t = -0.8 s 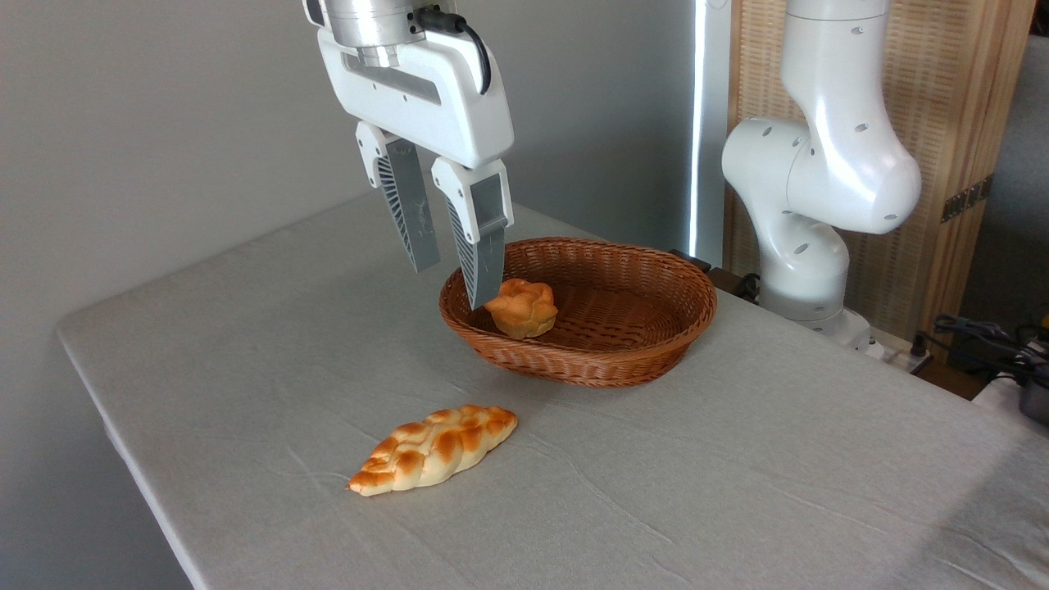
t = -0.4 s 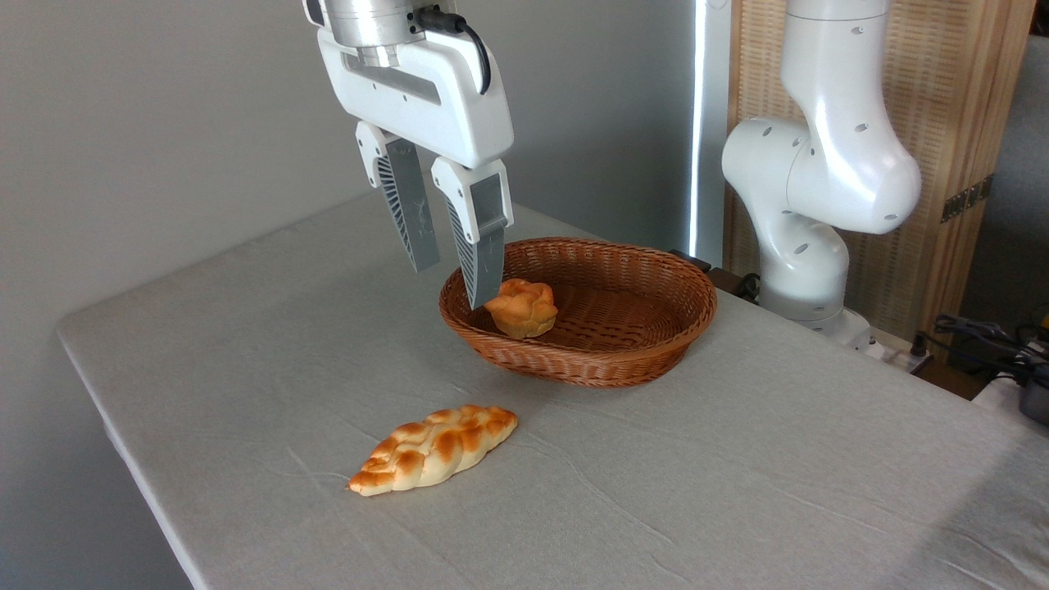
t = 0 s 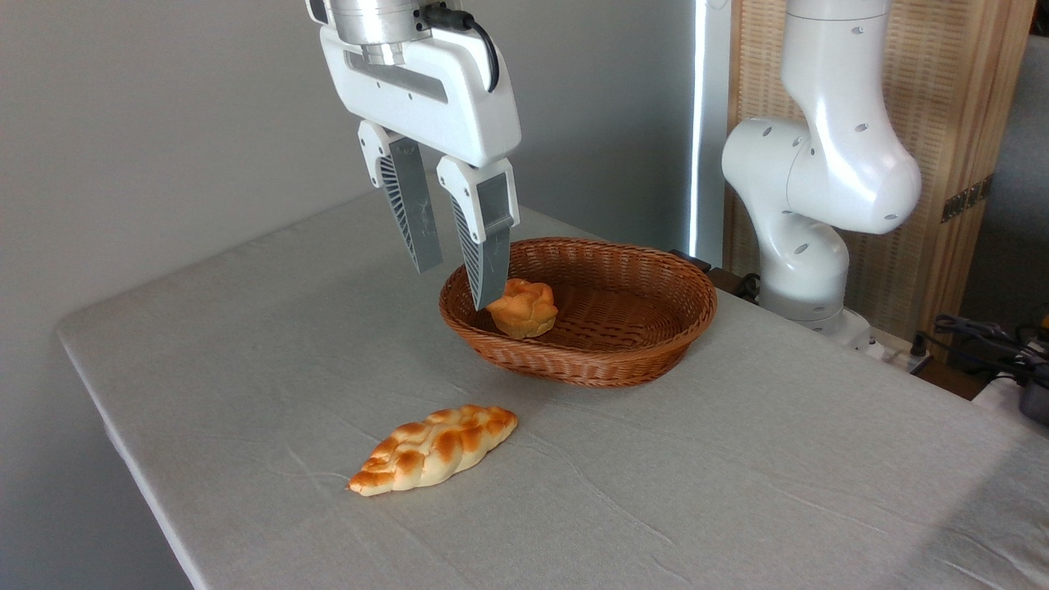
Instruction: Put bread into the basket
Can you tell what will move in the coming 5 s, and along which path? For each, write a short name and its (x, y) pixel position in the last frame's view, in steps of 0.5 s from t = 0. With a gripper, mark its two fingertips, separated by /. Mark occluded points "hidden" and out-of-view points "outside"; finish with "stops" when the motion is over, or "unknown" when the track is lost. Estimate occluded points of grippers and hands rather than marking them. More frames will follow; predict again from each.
braided bread loaf: (433, 449) (433, 449) (433, 449) (433, 449) (433, 449) (433, 449) (433, 449) (434, 443) (443, 413) (489, 305) (579, 271)
white gripper with grey fingers: (487, 306)/(429, 269) (485, 305)/(428, 267) (471, 329)/(422, 289) (459, 377)/(423, 333) (457, 430)/(431, 388) (458, 455)/(436, 415) (449, 470)/(433, 427) (446, 462)/(434, 428) (452, 425)/(442, 401) (503, 313)/(488, 293) (596, 279)/(578, 261)

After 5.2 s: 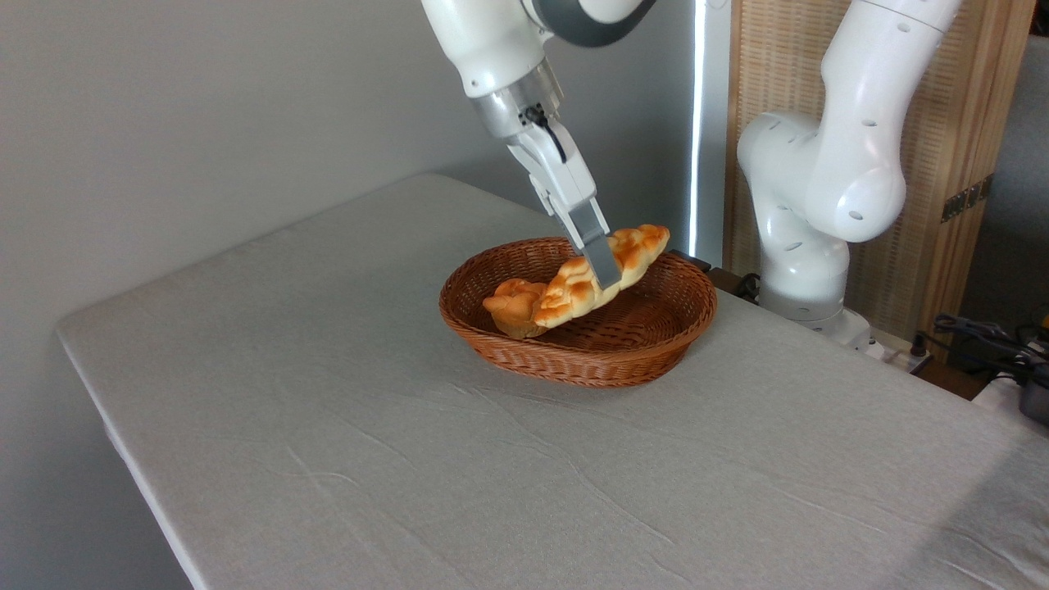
braided bread loaf: (600, 275) (608, 285) (611, 315) stops
white gripper with grey fingers: (611, 285)/(593, 267) (620, 293)/(601, 275) (615, 295)/(587, 269) (500, 277)/(459, 242) (460, 277)/(411, 238) (469, 288)/(415, 249) (479, 298)/(420, 261) (474, 298)/(417, 261) (470, 297)/(415, 261) stops

